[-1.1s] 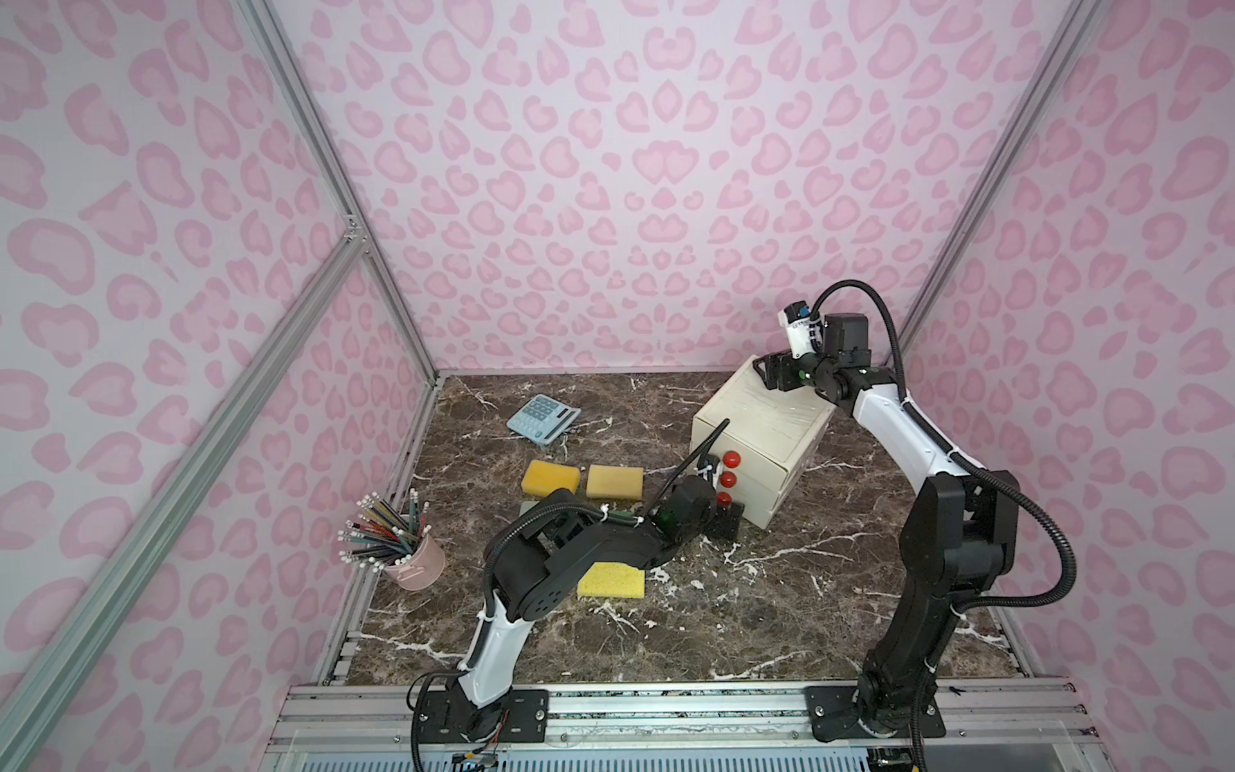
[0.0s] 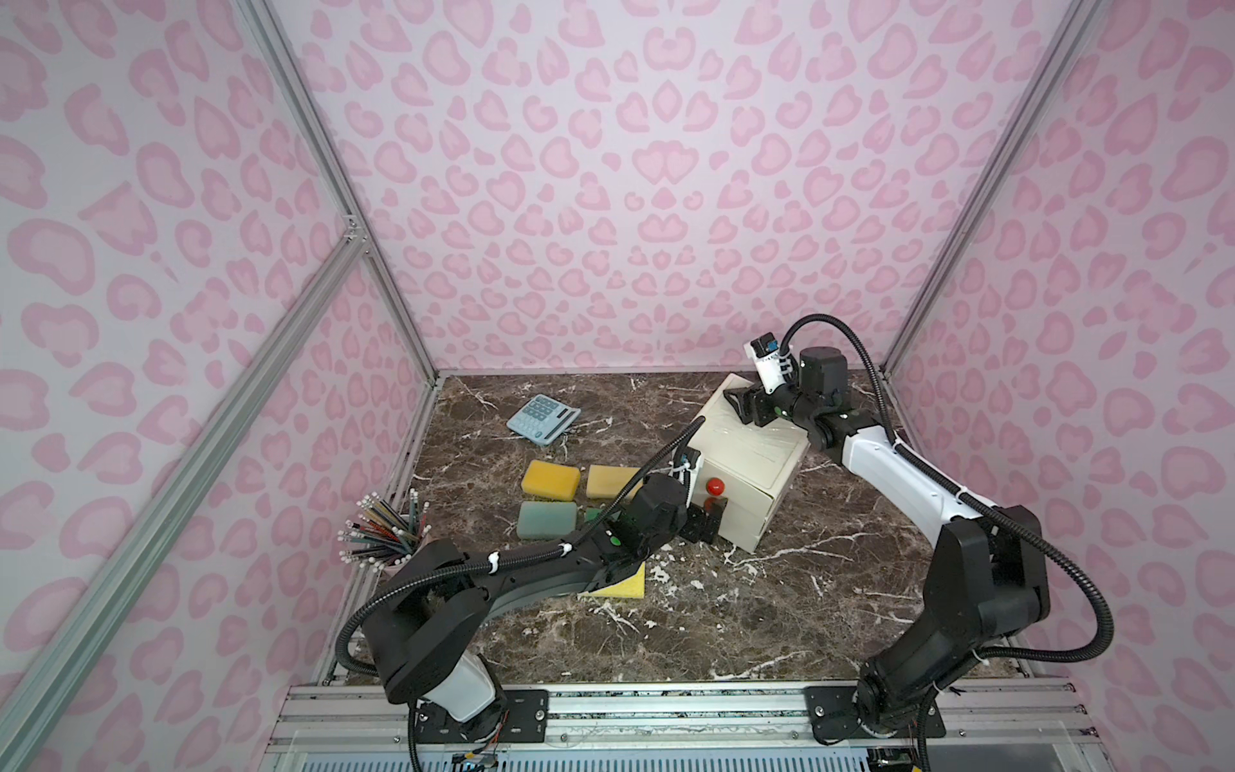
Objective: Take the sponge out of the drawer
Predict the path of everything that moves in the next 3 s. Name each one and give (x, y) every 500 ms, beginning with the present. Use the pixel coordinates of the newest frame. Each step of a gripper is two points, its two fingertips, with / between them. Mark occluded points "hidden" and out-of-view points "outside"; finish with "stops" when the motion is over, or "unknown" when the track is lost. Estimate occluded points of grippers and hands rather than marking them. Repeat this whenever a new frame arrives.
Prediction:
robot's left gripper: (681, 480)/(726, 501) (682, 477)/(728, 500) (565, 464)/(620, 478) (461, 476)/(514, 471) (450, 489)/(499, 478) (486, 479)/(531, 476) (500, 476)/(543, 478)
robot's right gripper: (723, 397)/(752, 380) (723, 402)/(755, 383) (773, 375)/(825, 363) (850, 443)/(902, 459) (857, 467)/(905, 488) (836, 461)/(885, 476) (824, 462)/(875, 471)

